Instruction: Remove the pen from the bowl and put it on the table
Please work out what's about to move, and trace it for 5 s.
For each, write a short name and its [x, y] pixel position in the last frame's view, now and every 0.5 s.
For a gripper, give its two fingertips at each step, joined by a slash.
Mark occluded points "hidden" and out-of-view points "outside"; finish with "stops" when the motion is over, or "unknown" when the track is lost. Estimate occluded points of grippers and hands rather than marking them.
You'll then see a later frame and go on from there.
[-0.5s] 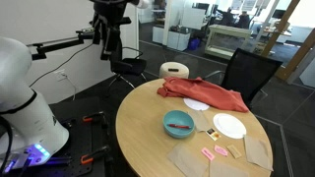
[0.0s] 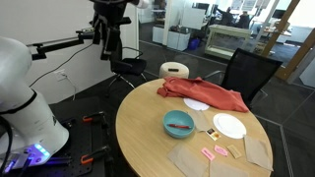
gripper: [106, 59]/[97, 45] [118, 63]/[111, 49] [146, 78]/[142, 64] [173, 98]/[169, 85] [184, 111]/[178, 98] [183, 118]/[178, 105] [182, 119]/[177, 106] [184, 123]/[179, 111] [184, 128]/[179, 116] [184, 130]/[180, 118] [184, 131]/[181, 123]

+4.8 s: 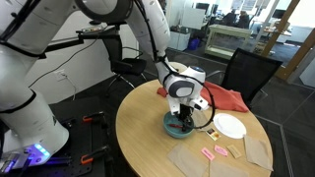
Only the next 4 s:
red pen: [179, 126] [178, 122] [178, 118] [177, 112] [172, 103] [160, 99] [150, 104] [144, 110] [146, 119]
gripper: [184, 131]/[180, 121] [183, 129]/[182, 126] [184, 125]/[184, 123] [184, 113]/[183, 111] [179, 103]/[178, 102] [163, 97]/[163, 96] [153, 102]/[152, 101] [149, 109]/[148, 108] [151, 112]/[149, 110]

